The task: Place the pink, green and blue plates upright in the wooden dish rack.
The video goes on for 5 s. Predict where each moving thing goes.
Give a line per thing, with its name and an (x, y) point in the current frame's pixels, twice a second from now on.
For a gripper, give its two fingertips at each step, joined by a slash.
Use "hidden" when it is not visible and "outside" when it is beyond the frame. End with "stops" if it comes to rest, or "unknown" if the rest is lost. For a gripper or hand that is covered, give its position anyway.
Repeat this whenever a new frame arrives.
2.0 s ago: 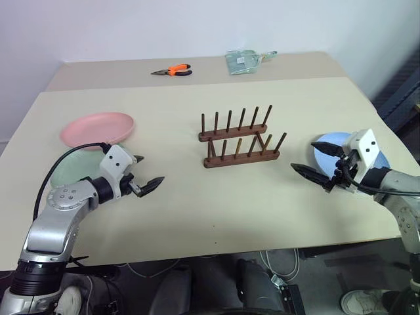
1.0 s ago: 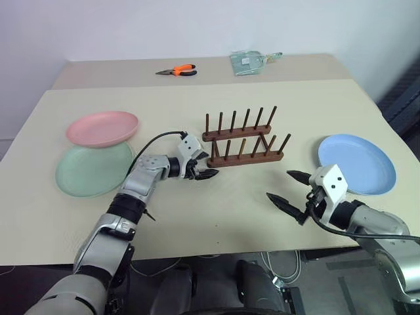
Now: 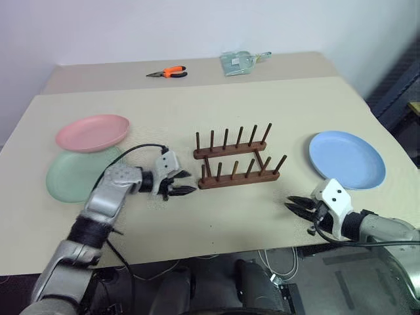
pink plate: (93, 133) (104, 129) (94, 132) (96, 130) (115, 120) (211, 83) (226, 82) (286, 59) (280, 84) (275, 112) (272, 116)
green plate: (85, 173) (96, 167) (87, 171) (89, 169) (87, 169) (81, 167) (84, 165) (85, 165) (85, 165) (85, 165) (81, 169)
blue plate: (347, 160) (355, 164) (348, 159) stops
wooden dish rack: (238, 159) (243, 148) (235, 138) stops
left gripper: (192, 175)/(197, 189) (217, 175)/(221, 182) (178, 158)/(192, 167) (127, 147)/(131, 155) (112, 134)/(111, 141) (182, 91)/(184, 95) (196, 91)/(199, 94) (161, 106)/(181, 111) (213, 162)/(225, 181) (213, 163)/(226, 184) (59, 135)/(66, 150)
right gripper: (287, 198)/(284, 203) (268, 169)/(264, 171) (262, 161)/(250, 175) (259, 159)/(244, 178) (254, 149)/(238, 173) (233, 106)/(223, 142) (232, 120)/(235, 124) (278, 89)/(283, 87) (278, 99)/(283, 98) (275, 105)/(282, 104) (250, 89)/(277, 47)

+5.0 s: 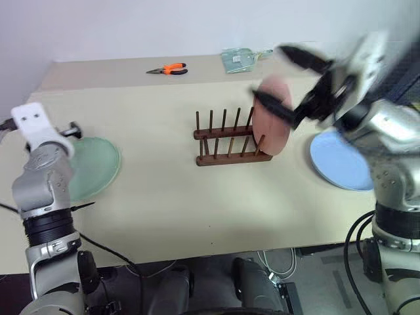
green plate: (81, 169) (88, 163) (180, 93) (209, 76) (236, 54) (248, 95) (244, 117) stops
blue plate: (348, 161) (356, 165) (347, 161) (349, 162) (351, 163) (350, 161) (351, 162) (352, 160) (356, 154) (248, 13) (203, 91)
left gripper: (59, 135)/(66, 150) (69, 174)/(71, 182) (139, 87)/(142, 91) (143, 101)/(154, 107) (138, 121)/(158, 129) (199, 169)/(212, 187) (202, 170)/(214, 188) (209, 172)/(221, 191) (206, 173)/(217, 192) (190, 170)/(202, 188) (180, 170)/(193, 186)
right gripper: (250, 89)/(277, 47) (228, 103)/(211, 142) (207, 122)/(202, 159) (216, 105)/(218, 123) (228, 91)/(234, 89) (244, 104)/(253, 100) (265, 113)/(283, 98) (321, 165)/(344, 150) (333, 159)/(340, 156) (257, 0)/(265, 0) (197, 75)/(203, 75)

